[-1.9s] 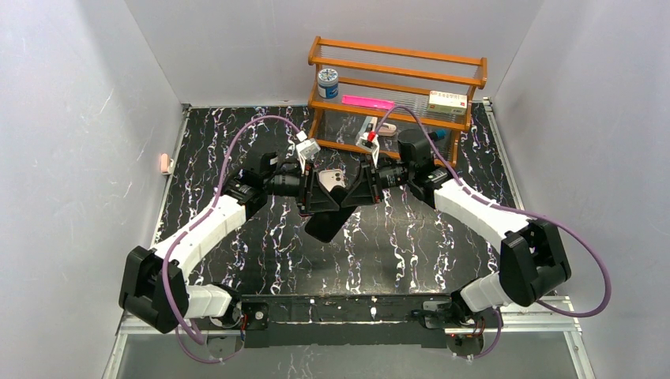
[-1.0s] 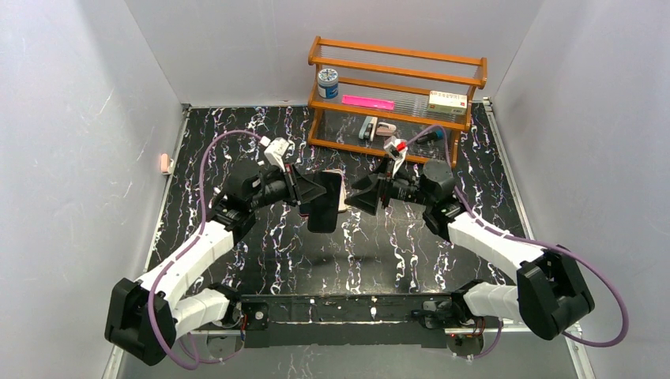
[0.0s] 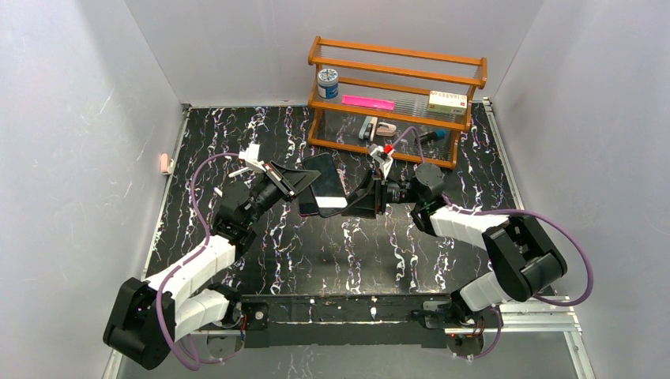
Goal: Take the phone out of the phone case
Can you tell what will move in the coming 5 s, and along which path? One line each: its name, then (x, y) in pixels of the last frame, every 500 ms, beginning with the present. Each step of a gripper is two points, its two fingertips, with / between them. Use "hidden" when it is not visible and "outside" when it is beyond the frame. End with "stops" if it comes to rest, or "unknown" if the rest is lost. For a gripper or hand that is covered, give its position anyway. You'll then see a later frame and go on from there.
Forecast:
purple-edged phone with dark screen: (326, 185) (326, 185) (326, 181) (322, 177) (318, 175) (316, 176) (313, 173) (308, 174) stops
black phone case: (326, 185) (326, 185) (326, 181) (322, 177) (318, 175) (316, 176) (313, 173) (308, 174) stops
left gripper: (320, 173)/(316, 181) (320, 172)/(316, 181) (320, 168)/(316, 176) (317, 164)/(313, 172) (314, 160)/(310, 170) (310, 162)/(306, 171) (305, 161)/(302, 170) (298, 162)/(296, 170) stops
right gripper: (344, 202)/(341, 214) (346, 203)/(342, 214) (346, 200)/(343, 213) (343, 196)/(340, 209) (336, 193)/(332, 206) (339, 190)/(334, 205) (323, 206)/(318, 217) (319, 199)/(313, 206) (317, 195)/(311, 202) (318, 196)/(311, 203) (327, 192)/(316, 206)

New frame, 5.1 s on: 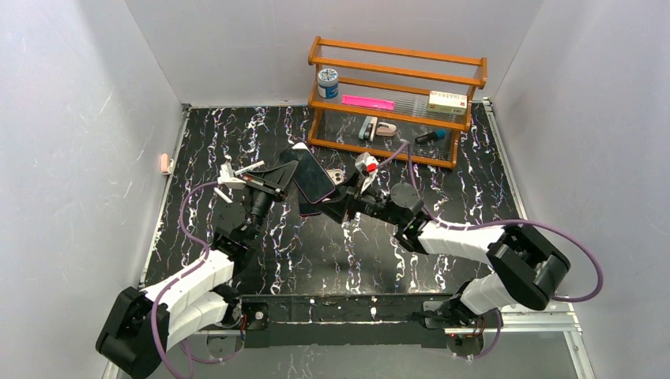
right gripper: (330, 192)/(317, 206) (340, 192)/(333, 200) (342, 195)/(338, 201) (340, 197)/(337, 202) (338, 196)/(335, 201) (338, 195)/(335, 201) (339, 193)/(336, 198) (342, 193)/(338, 198) (333, 197)/(330, 202) stops

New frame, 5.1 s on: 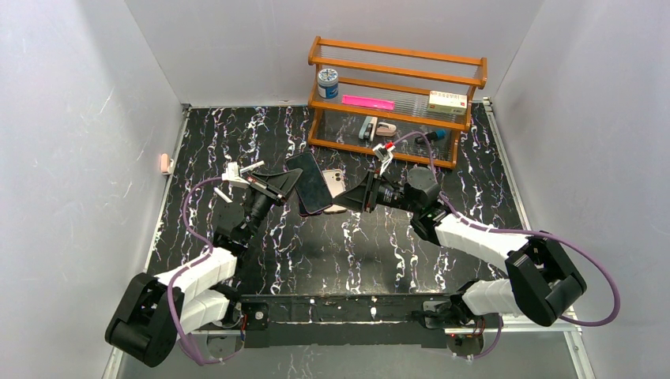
purple-edged phone with dark screen: (309, 182) (311, 179) (312, 178) (312, 178) (312, 178) (312, 178) (313, 179) (315, 180) (319, 180) (320, 183) (324, 187)
black phone case: (309, 182) (311, 179) (312, 178) (312, 178) (312, 178) (312, 178) (313, 179) (315, 180) (319, 180) (321, 183) (326, 187)
left gripper: (303, 170)/(298, 178) (303, 167)/(300, 176) (305, 165)/(301, 173) (305, 164)/(301, 173) (305, 164)/(301, 173) (305, 164)/(302, 173) (306, 165)/(303, 173) (307, 165)/(304, 174) (310, 165)/(307, 175) (314, 168)/(310, 177) (320, 170)/(315, 181)

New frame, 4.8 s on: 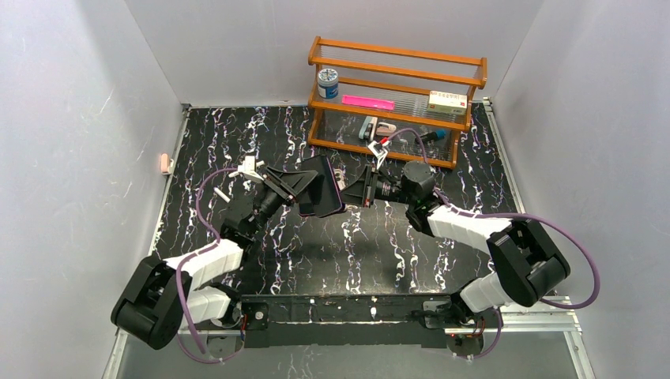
purple-edged phone with dark screen: (322, 186) (329, 188) (337, 194) (341, 196) (344, 198) (343, 198) (335, 197) (321, 198) (299, 196) (285, 197) (284, 198)
black phone case: (323, 186) (331, 188) (339, 194) (344, 195) (348, 195) (346, 192) (343, 184) (356, 185) (360, 184) (364, 187) (364, 189)
left gripper: (317, 172)/(313, 180) (325, 165)/(318, 182) (337, 180)/(331, 188) (339, 182)/(343, 189) (341, 185)/(349, 191) (338, 192)/(345, 195) (331, 197)/(338, 200) (316, 192)/(321, 197) (304, 194)/(307, 201) (295, 198)/(297, 205) (294, 198)/(296, 206)
right gripper: (341, 189)/(341, 197) (344, 192)/(344, 199) (348, 192)/(349, 200) (351, 192)/(352, 199) (354, 191)/(355, 198) (354, 190)/(355, 197) (354, 184)/(355, 191) (360, 187)/(362, 193) (364, 192)/(368, 196) (368, 195)/(372, 199) (368, 197)/(372, 201)

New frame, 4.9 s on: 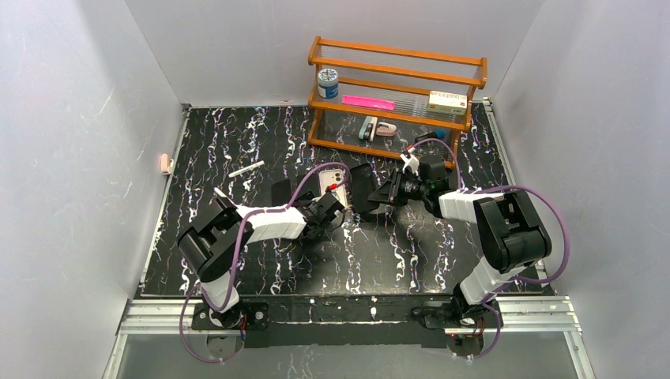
left gripper: (294, 199)/(296, 206) (291, 195)/(293, 204) (288, 188)/(290, 203) (286, 184)/(289, 201) (282, 162)/(286, 193) (282, 164)/(287, 194) (283, 163)/(289, 195) (285, 160)/(292, 193) (282, 155)/(289, 186) (227, 162)/(240, 189) (216, 179)/(231, 201)
right gripper: (367, 197)/(372, 201) (368, 198)/(373, 202) (368, 196)/(372, 200) (365, 192)/(369, 196) (364, 194)/(367, 199) (367, 178)/(358, 193) (369, 167)/(354, 190) (372, 162)/(358, 189) (384, 156)/(372, 186) (438, 163)/(429, 190) (464, 179)/(455, 203)

